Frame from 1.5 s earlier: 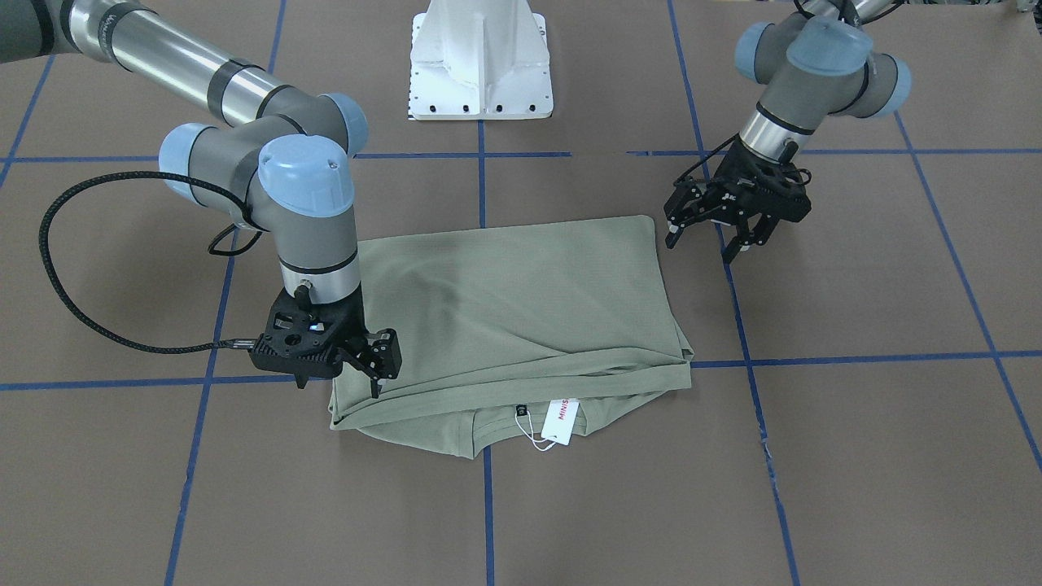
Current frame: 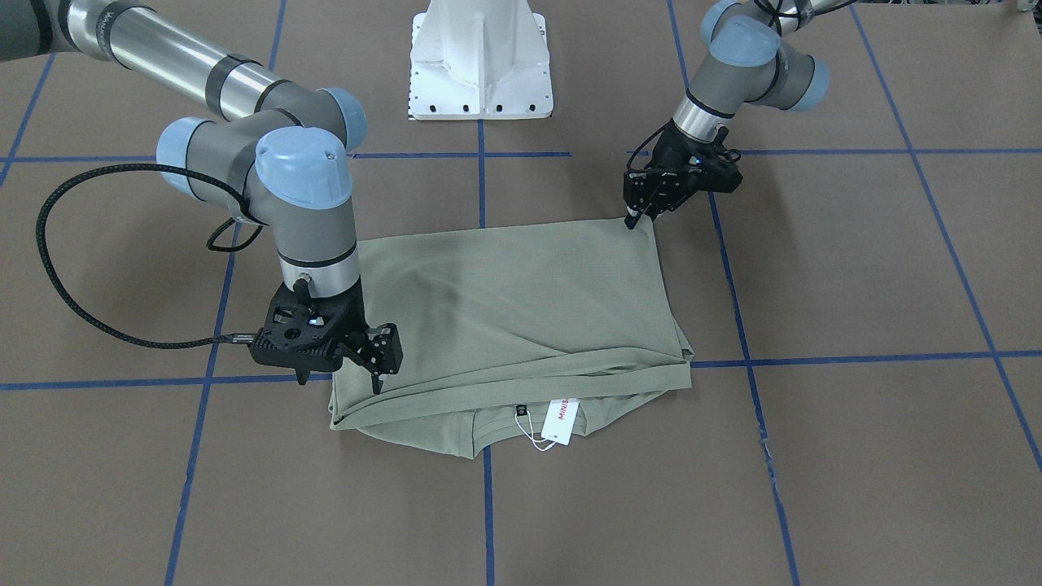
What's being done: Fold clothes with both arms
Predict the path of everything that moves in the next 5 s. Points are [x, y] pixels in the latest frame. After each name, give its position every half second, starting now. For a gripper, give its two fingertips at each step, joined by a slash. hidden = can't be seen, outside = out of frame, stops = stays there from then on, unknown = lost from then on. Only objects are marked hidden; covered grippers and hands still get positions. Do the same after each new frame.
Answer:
olive green shirt: [511, 334] [525, 329] [564, 353] [609, 390] [621, 408] [630, 420] [630, 420] [630, 420] [630, 420] [616, 411] [584, 391]
robot's left gripper: [642, 229]/[631, 228] [660, 228]/[659, 228] [756, 316]/[754, 316] [805, 475]/[803, 475] [819, 526]/[809, 525] [811, 490]/[752, 480] [818, 459]/[750, 445] stops
robot's right gripper: [375, 389]/[308, 381] [374, 390]/[307, 381] [374, 390]/[307, 381] [377, 388]/[310, 379] [388, 381]/[321, 373] [449, 384]/[389, 373] [504, 381]/[459, 372] [509, 378]/[471, 371] [506, 377]/[474, 372] [499, 376]/[479, 373] [492, 367]/[490, 367]

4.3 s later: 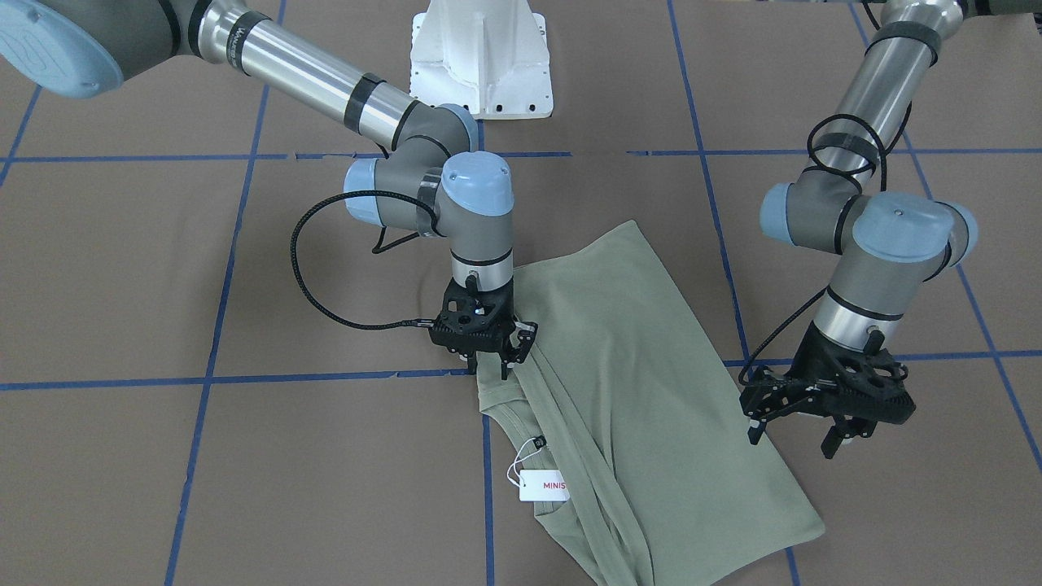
olive green shirt: [630, 420] [597, 400] [565, 379] [532, 359] [510, 338] [504, 334] stops
robot's right gripper: [503, 376]/[475, 372] [492, 375]/[489, 374] [475, 339]/[473, 339] [420, 261]/[418, 261] [400, 233]/[399, 233] [409, 235]/[386, 234] [467, 233]/[411, 235] [466, 230]/[425, 233] [457, 214]/[426, 216] [447, 214]/[427, 215] [418, 203]/[417, 203]

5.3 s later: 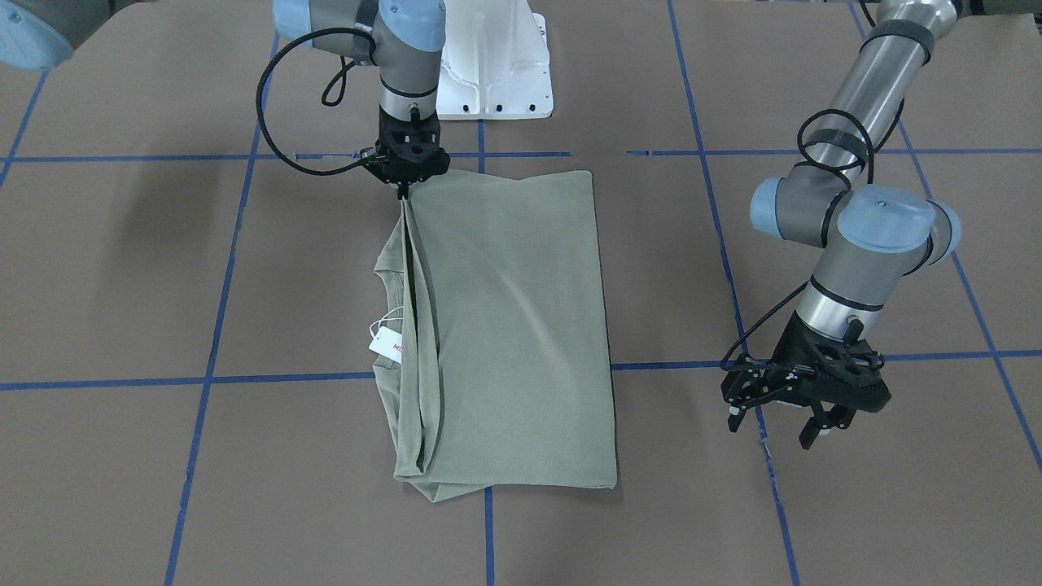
robot's left gripper: [797, 445]/[731, 429] [791, 444]/[726, 426] [786, 439]/[721, 421] [784, 436]/[720, 417] [784, 436]/[720, 417] [784, 436]/[720, 417] [781, 435]/[717, 416] [755, 400]/[696, 381] [676, 279]/[625, 260] [602, 191]/[560, 180] [586, 182]/[553, 179]
robot's right gripper: [400, 196]/[399, 196] [394, 196]/[376, 196] [424, 215]/[371, 217] [442, 273]/[383, 274] [430, 291]/[372, 291] [403, 301]/[345, 300] [337, 322]/[275, 320] [354, 290]/[289, 291] [366, 253]/[307, 257] [382, 206]/[334, 207] [393, 192]/[348, 194]

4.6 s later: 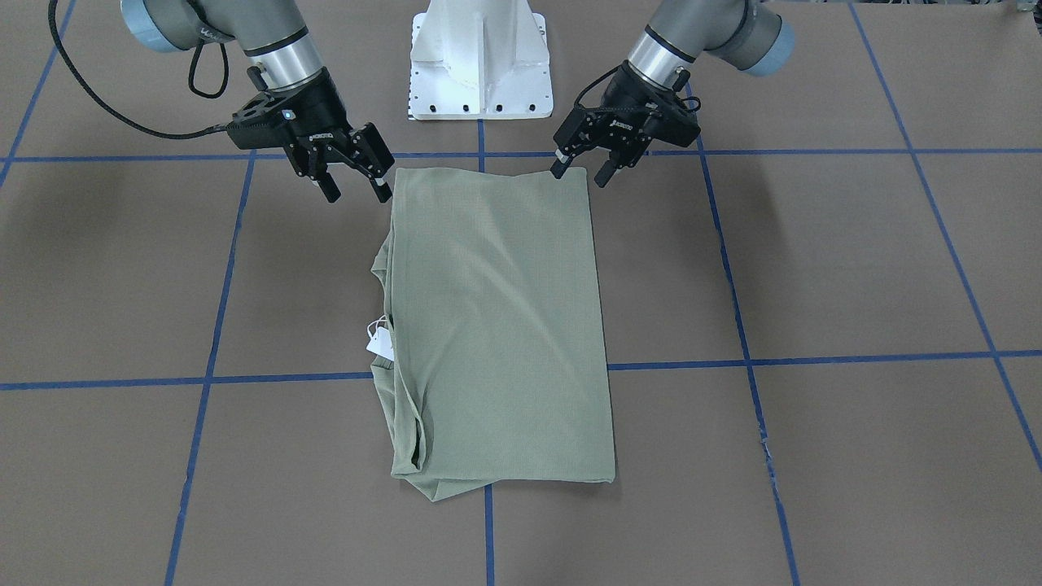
robot's left gripper: [596, 187]/[556, 178] [588, 184]/[555, 183] [589, 187]/[556, 187] [586, 182]/[553, 182] [582, 180]/[552, 180] [566, 181]/[558, 180] [557, 175]/[556, 175] [553, 168]/[551, 168] stops
robot's right gripper: [385, 202]/[338, 203] [394, 191]/[348, 194] [393, 192]/[348, 194] [394, 191]/[349, 194] [396, 191]/[351, 193] [398, 190]/[353, 193] [406, 193]/[370, 189] [427, 187]/[392, 178] [434, 191]/[399, 180] [439, 193]/[403, 182] [444, 197]/[417, 189]

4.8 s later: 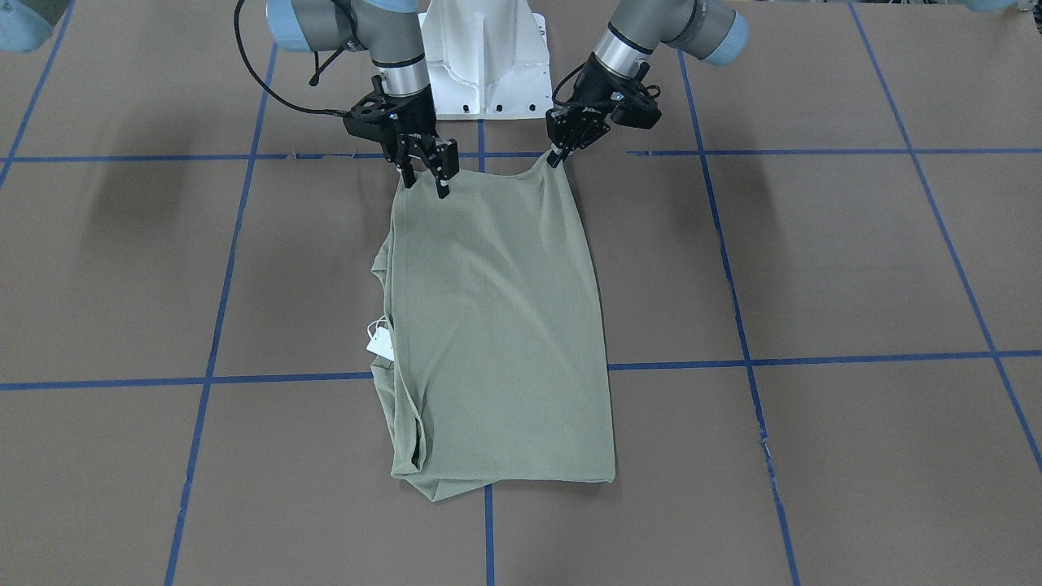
olive green shirt: [497, 327] [493, 289] [490, 250] [489, 242] [490, 263] [492, 283] stops
robot's left gripper: [552, 167]/[551, 167] [551, 166]/[550, 166] [550, 120]/[549, 120] [558, 48]/[556, 48] [557, 146]/[555, 146] [593, 241]/[591, 241] [587, 296]/[586, 296] [586, 309]/[584, 309] [589, 314]/[582, 313] [640, 312]/[587, 303] [649, 311]/[589, 300]
robot's right gripper: [444, 197]/[412, 187] [434, 197]/[430, 196] [425, 150]/[422, 149] [409, 92]/[406, 92] [415, 164]/[412, 163] [432, 246]/[429, 245] [439, 295]/[436, 294] [430, 317]/[427, 315] [445, 322]/[421, 312] [486, 296]/[432, 280] [490, 274]/[436, 263]

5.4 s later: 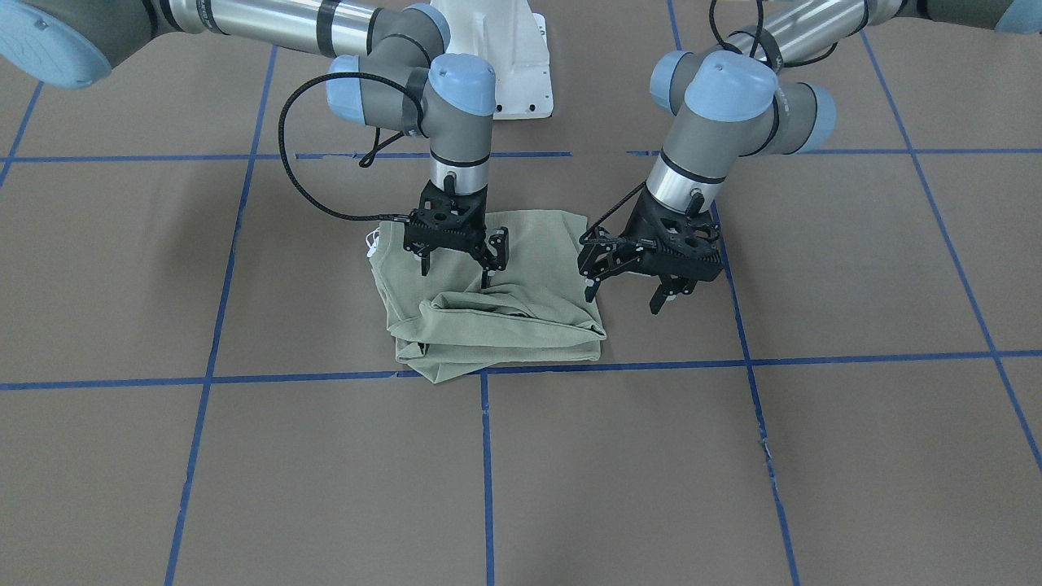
olive green shirt: [490, 291] [489, 294] [488, 296] [488, 296] [488, 297] [484, 304] [479, 311] stops
robot's left gripper: [650, 311]/[590, 299] [650, 309]/[590, 297] [649, 306]/[589, 294] [652, 306]/[592, 294] [653, 306]/[593, 295] [653, 306]/[594, 295] [654, 306]/[594, 295] [656, 306]/[597, 295] [655, 303]/[596, 291] [753, 269]/[687, 251] [998, 244]/[914, 224]
robot's right gripper: [475, 302]/[421, 289] [412, 399]/[354, 377] [392, 433]/[328, 412] [461, 379]/[405, 363] [467, 362]/[420, 350] [452, 358]/[440, 355] [428, 374]/[426, 374] [400, 395]/[392, 393] [412, 396]/[361, 390] [277, 365]/[199, 373] [27, 310]/outside

